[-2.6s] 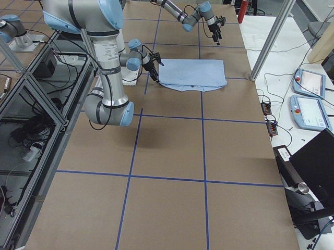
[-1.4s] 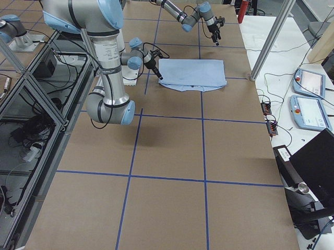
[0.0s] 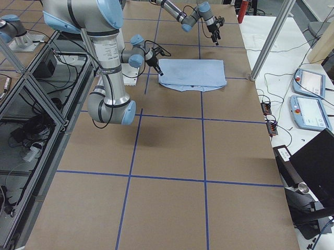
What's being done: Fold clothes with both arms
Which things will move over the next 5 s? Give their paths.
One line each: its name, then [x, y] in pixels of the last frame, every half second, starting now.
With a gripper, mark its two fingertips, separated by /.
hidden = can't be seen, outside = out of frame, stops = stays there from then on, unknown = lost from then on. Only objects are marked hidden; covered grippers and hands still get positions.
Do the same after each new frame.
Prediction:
robot's right gripper: [162, 75]/[162, 75] [160, 87]/[160, 87] [156, 87]/[156, 90] [165, 76]/[165, 85] [175, 79]/[176, 85] [174, 83]/[176, 88] [174, 85]/[175, 87] [175, 85]/[175, 85] [174, 89]/[174, 89] [173, 91]/[173, 92] [182, 77]/[181, 86]

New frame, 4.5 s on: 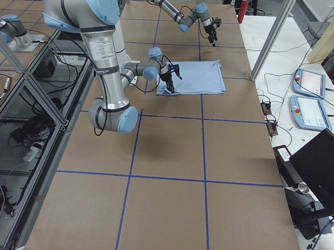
robot's left gripper: [216, 42]/[214, 47] [212, 43]/[210, 47] [188, 50]/[187, 52] [167, 58]/[167, 59] [160, 62]/[162, 63] [159, 63]/[160, 64] stops
robot's right gripper: [174, 90]/[174, 92] [182, 75]/[182, 85] [185, 70]/[182, 82] [185, 70]/[181, 82] [185, 70]/[181, 82] [185, 70]/[181, 82] [185, 70]/[181, 82] [185, 71]/[181, 82] [179, 72]/[174, 81] [168, 76]/[162, 82] [164, 81]/[158, 87]

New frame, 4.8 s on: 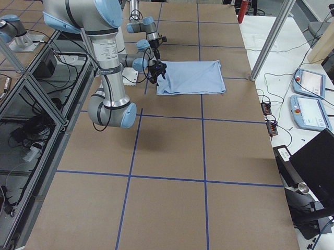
light blue shirt: [190, 78] [190, 78] [190, 78] [191, 78] [191, 78] [191, 77] [184, 75] [177, 72] [178, 73] stops
robot's left gripper: [159, 65]/[159, 65] [159, 65]/[159, 65] [159, 65]/[159, 65] [159, 64]/[159, 64] [159, 64]/[159, 64] [159, 64]/[159, 64] [157, 55]/[157, 55] [150, 39]/[150, 39] [158, 46]/[158, 46] [174, 48]/[174, 49] [183, 51]/[183, 51]
robot's right gripper: [164, 80]/[158, 86] [163, 83]/[157, 89] [163, 83]/[157, 88] [164, 83]/[158, 88] [164, 82]/[159, 87] [162, 84]/[161, 84] [162, 72]/[161, 72] [155, 62]/[154, 62] [162, 65]/[161, 66] [176, 72]/[176, 72] [181, 72]/[180, 72]

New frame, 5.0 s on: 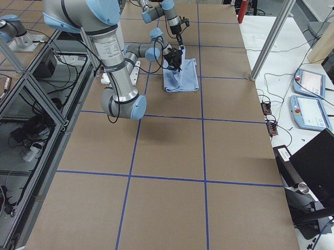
robot's left gripper: [183, 50]/[183, 50] [187, 57]/[187, 57] [187, 58]/[187, 58] [187, 58]/[187, 58] [187, 58]/[187, 58] [188, 55]/[188, 58] [189, 52]/[188, 57] stops
robot's right gripper: [181, 72]/[180, 72] [184, 74]/[184, 75] [188, 75]/[188, 75] [190, 77]/[189, 77] [190, 79]/[190, 79] [193, 75]/[189, 80] [186, 71]/[183, 80] [183, 75]/[183, 82] [188, 78]/[187, 85] [200, 83]/[200, 89] [213, 74]/[214, 83]

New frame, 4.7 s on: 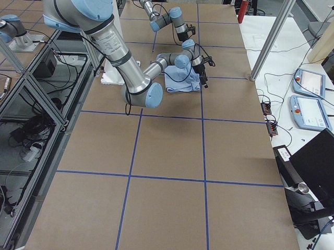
robot's left gripper: [189, 52]/[188, 57] [188, 52]/[187, 57] [188, 52]/[187, 57] [188, 52]/[188, 57] [188, 52]/[188, 57] [188, 53]/[188, 57] [188, 53]/[188, 57] [188, 53]/[188, 57] [186, 56]/[186, 61] [186, 59]/[185, 64] [190, 59]/[190, 65]
robot's right gripper: [206, 81]/[206, 88] [213, 74]/[213, 83] [200, 79]/[201, 86] [196, 82]/[197, 87] [193, 82]/[194, 86] [193, 85]/[195, 88] [194, 85]/[196, 87] [204, 87]/[205, 89] [209, 82]/[210, 85] [208, 80]/[210, 84] [208, 78]/[210, 85]

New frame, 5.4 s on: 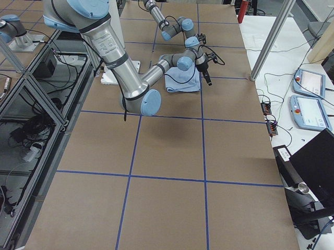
robot's left gripper: [198, 56]/[198, 62] [205, 51]/[204, 57] [205, 50]/[204, 55] [205, 50]/[204, 55] [205, 50]/[204, 55] [204, 49]/[203, 55] [204, 49]/[203, 54] [204, 49]/[203, 54] [204, 49]/[203, 54] [201, 44]/[199, 49] [201, 24]/[198, 30]
robot's right gripper: [207, 78]/[210, 85] [204, 75]/[206, 84] [194, 74]/[193, 81] [193, 79]/[191, 83] [194, 81]/[193, 85] [194, 84]/[194, 84] [196, 82]/[196, 82] [200, 84]/[200, 84] [203, 80]/[202, 83] [207, 73]/[207, 81] [210, 81]/[213, 90]

